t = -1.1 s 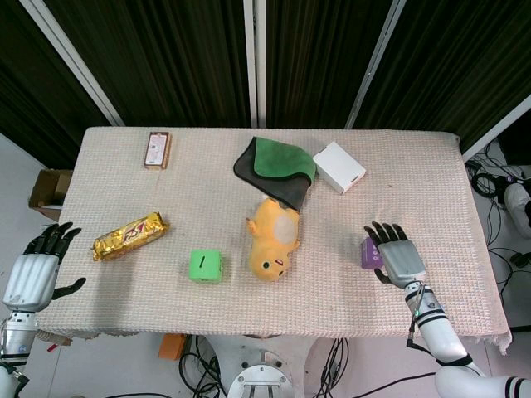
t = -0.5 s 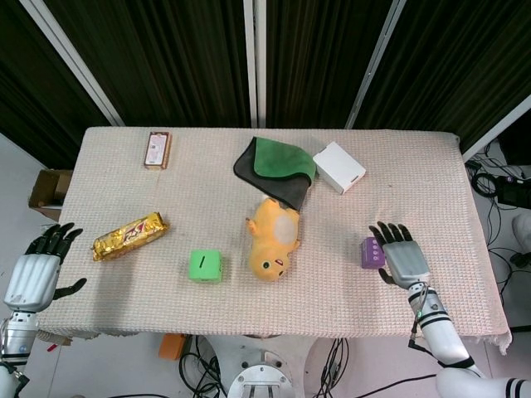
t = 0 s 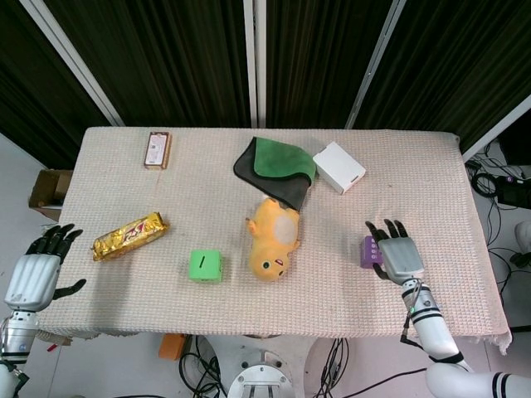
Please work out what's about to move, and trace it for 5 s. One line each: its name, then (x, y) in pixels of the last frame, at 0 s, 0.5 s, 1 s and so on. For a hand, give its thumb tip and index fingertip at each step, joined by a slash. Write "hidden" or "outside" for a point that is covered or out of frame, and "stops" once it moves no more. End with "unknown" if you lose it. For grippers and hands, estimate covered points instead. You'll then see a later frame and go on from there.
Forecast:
small purple carton: (372, 252) (358, 246) (355, 249) (367, 254) (375, 256) (374, 256) (372, 256) (364, 255) (349, 252) (350, 254) (361, 258)
right robot hand: (374, 265)/(367, 222) (361, 260)/(353, 217) (361, 263)/(356, 221) (375, 269)/(369, 227) (382, 272)/(373, 229) (376, 272)/(365, 228) (368, 271)/(356, 227) (361, 268)/(350, 225) (350, 265)/(345, 231) (352, 266)/(351, 238) (364, 270)/(364, 243)

